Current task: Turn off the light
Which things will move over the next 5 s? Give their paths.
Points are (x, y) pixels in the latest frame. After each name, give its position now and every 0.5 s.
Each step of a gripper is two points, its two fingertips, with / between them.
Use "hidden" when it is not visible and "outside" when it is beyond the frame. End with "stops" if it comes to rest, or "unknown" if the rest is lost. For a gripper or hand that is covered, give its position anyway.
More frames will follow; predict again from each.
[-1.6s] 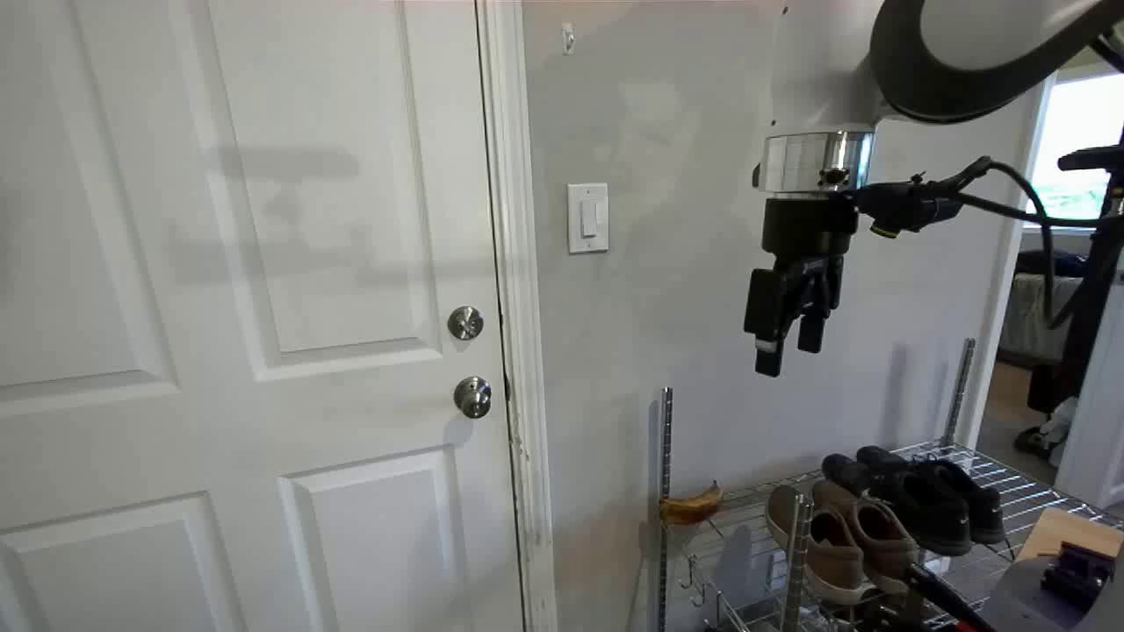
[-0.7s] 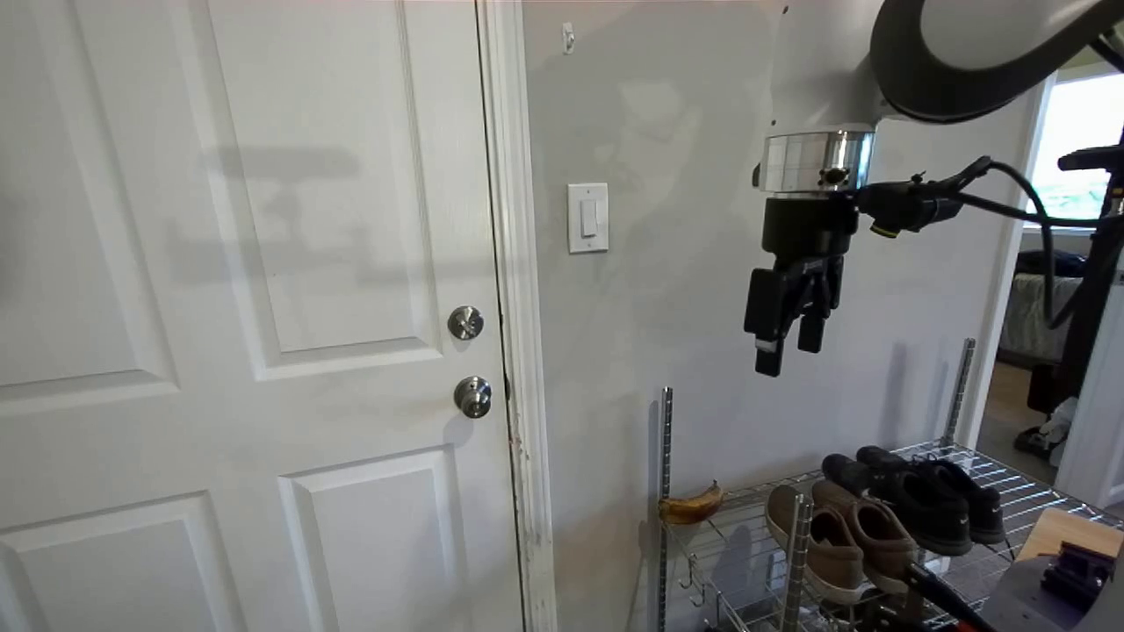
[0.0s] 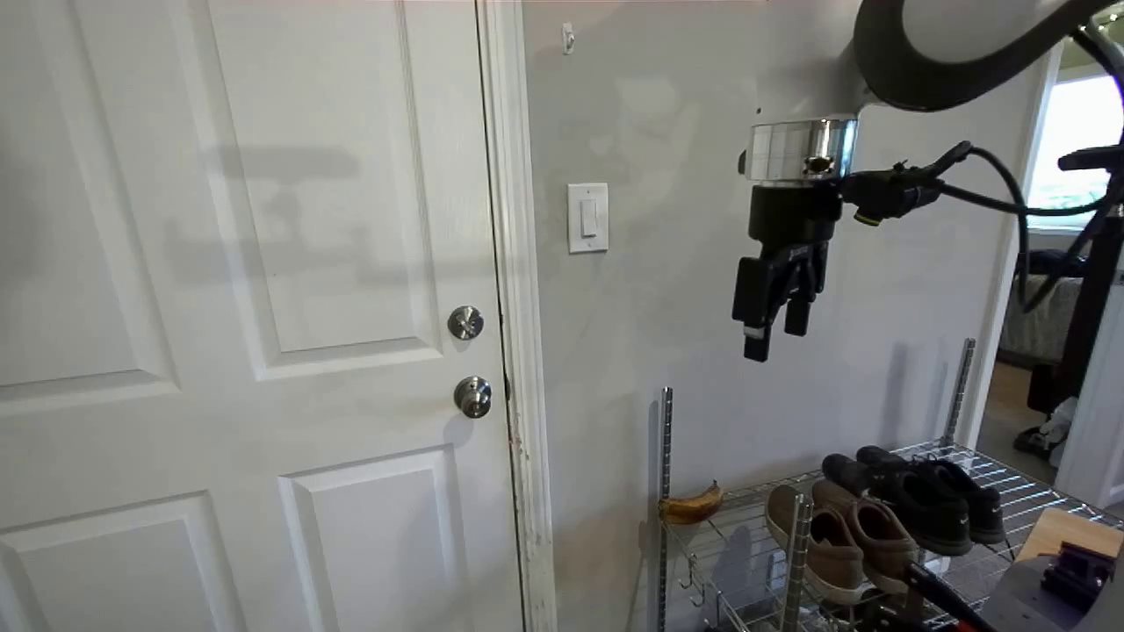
gripper: (794, 332)/(756, 356) (765, 307)/(729, 331) (735, 286)/(701, 311) (701, 266)/(671, 294) (674, 241)/(648, 272) (642, 236)/(619, 267) (617, 229)/(598, 262) (611, 223)/(593, 257) (609, 223)/(592, 257) (610, 228)/(592, 262) (602, 232)/(584, 265)

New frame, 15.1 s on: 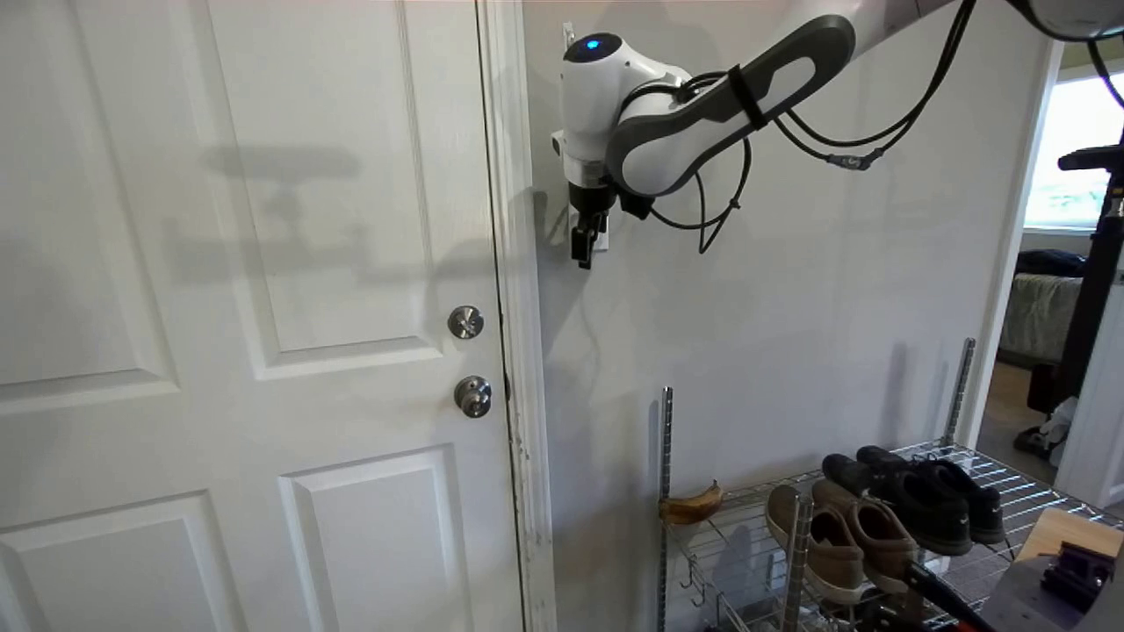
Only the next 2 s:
gripper: (600, 232)/(586, 265) (599, 231)/(585, 265) (598, 232)/(583, 264) (616, 233)/(596, 265) (634, 236)/(607, 266)

